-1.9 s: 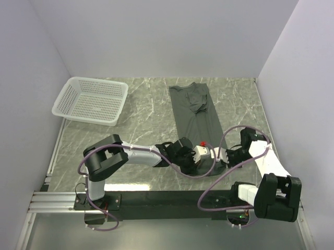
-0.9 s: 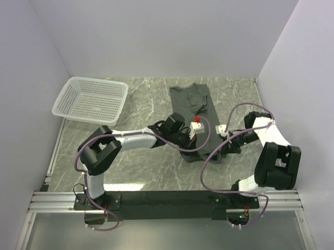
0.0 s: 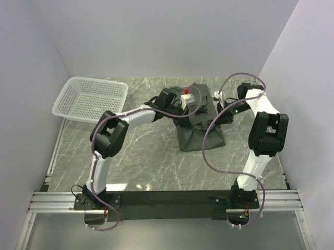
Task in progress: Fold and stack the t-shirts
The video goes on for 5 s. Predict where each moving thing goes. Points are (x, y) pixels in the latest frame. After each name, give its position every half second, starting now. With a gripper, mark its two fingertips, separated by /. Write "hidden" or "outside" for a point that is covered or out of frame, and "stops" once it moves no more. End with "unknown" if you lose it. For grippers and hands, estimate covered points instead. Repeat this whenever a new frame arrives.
robot's left gripper: (192, 128)/(192, 128) (186, 118)/(186, 118) (187, 113)/(187, 113) (185, 109)/(188, 111) (176, 96)/(183, 99) (180, 108)/(183, 110) (185, 125)/(188, 127) (181, 125)/(185, 128) (178, 116)/(182, 127) (182, 135)/(183, 145) (182, 137)/(182, 137)
robot's right gripper: (215, 124)/(215, 124) (209, 114)/(209, 114) (209, 111)/(209, 111) (208, 109)/(209, 109) (210, 102)/(215, 100) (206, 101)/(206, 101) (209, 108)/(209, 108) (208, 104)/(210, 103) (218, 128)/(219, 113) (222, 136)/(220, 123) (222, 137)/(219, 124)

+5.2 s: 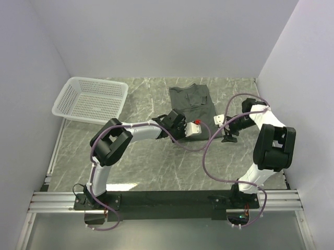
dark grey t-shirt: (195, 113) (194, 115) (193, 117) (193, 121) (195, 132) (197, 129) (194, 122) (191, 115) (191, 121) (191, 132) (192, 147)
robot's left gripper: (182, 138)/(182, 138) (184, 142)/(184, 142) (184, 144)/(184, 144) (184, 148)/(184, 148) (183, 161)/(183, 161) (185, 131)/(185, 131) (176, 111)/(176, 111) (177, 104)/(177, 104) (176, 114)/(176, 114) (182, 150)/(182, 150) (181, 174)/(181, 174)
robot's right gripper: (221, 142)/(218, 129) (218, 143)/(214, 132) (217, 142)/(215, 136) (215, 143)/(215, 143) (218, 156)/(218, 156) (212, 130)/(212, 130) (206, 107)/(206, 107) (200, 104)/(200, 104) (203, 111)/(203, 111) (211, 150)/(211, 150) (219, 170)/(219, 170)

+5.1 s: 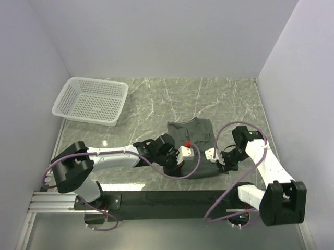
dark grey t-shirt: (193, 149) (192, 142) (192, 132) (190, 128) stops
robot's left gripper: (181, 176)/(181, 176) (183, 148)/(183, 148) (171, 119)/(171, 119) (171, 118)/(171, 118) (171, 118)/(171, 118) (162, 105)/(170, 109) (173, 111)/(173, 111) (177, 115)/(177, 115) (170, 117)/(170, 117) (165, 109)/(168, 109) (177, 116)/(180, 116)
robot's right gripper: (220, 171)/(220, 171) (215, 143)/(215, 143) (204, 116)/(204, 116) (202, 114)/(202, 114) (201, 112)/(201, 112) (198, 110)/(208, 104) (200, 114)/(200, 114) (199, 131)/(199, 131) (202, 134)/(202, 134) (206, 128)/(206, 128) (201, 113)/(201, 113)

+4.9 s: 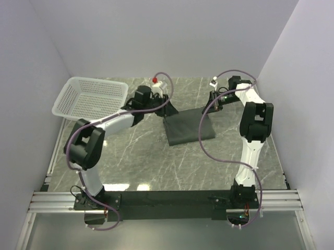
dark grey t-shirt: (188, 127) (188, 127) (188, 128) (186, 128) (186, 128) (186, 128) (205, 122) (227, 115) (236, 112) stops
robot's left gripper: (175, 111)/(178, 112) (176, 129)/(179, 129) (173, 132)/(177, 132) (146, 103)/(161, 107) (125, 121)/(141, 122) (126, 128)/(141, 128) (127, 129)/(142, 129) (128, 129)/(143, 130) (128, 129)/(143, 130) (124, 124)/(140, 125) (108, 122)/(125, 121)
robot's right gripper: (202, 113)/(202, 113) (199, 111)/(199, 111) (201, 109)/(201, 109) (206, 114)/(212, 114) (202, 124)/(209, 124) (201, 127)/(201, 127) (214, 117)/(214, 117) (245, 114)/(245, 114) (253, 113)/(259, 113) (245, 116)/(254, 115) (252, 118)/(274, 118)

